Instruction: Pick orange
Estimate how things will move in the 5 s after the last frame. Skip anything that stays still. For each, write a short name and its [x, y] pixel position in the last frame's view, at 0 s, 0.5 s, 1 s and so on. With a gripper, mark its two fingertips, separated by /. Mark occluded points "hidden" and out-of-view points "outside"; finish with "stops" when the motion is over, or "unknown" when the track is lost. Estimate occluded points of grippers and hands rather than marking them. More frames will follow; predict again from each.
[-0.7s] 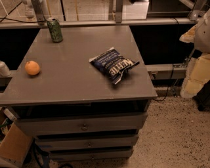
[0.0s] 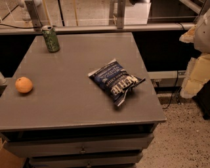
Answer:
robot gripper: [186, 96]/[181, 39] [159, 91]/[157, 41] [132, 85]/[134, 42] [115, 82]/[117, 42] [104, 85]/[106, 44] [96, 90]/[97, 49] [79, 94]/[80, 56] [62, 98]/[65, 61] [48, 99]/[54, 64] [35, 99]/[45, 67] [25, 99]/[36, 69]

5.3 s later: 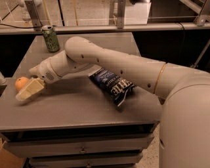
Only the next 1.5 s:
orange: [24, 85] [24, 85] [26, 80] [27, 76]
robot gripper: [19, 98]/[30, 71] [18, 93]/[23, 78] [19, 88]/[25, 74] [20, 84]/[26, 70]

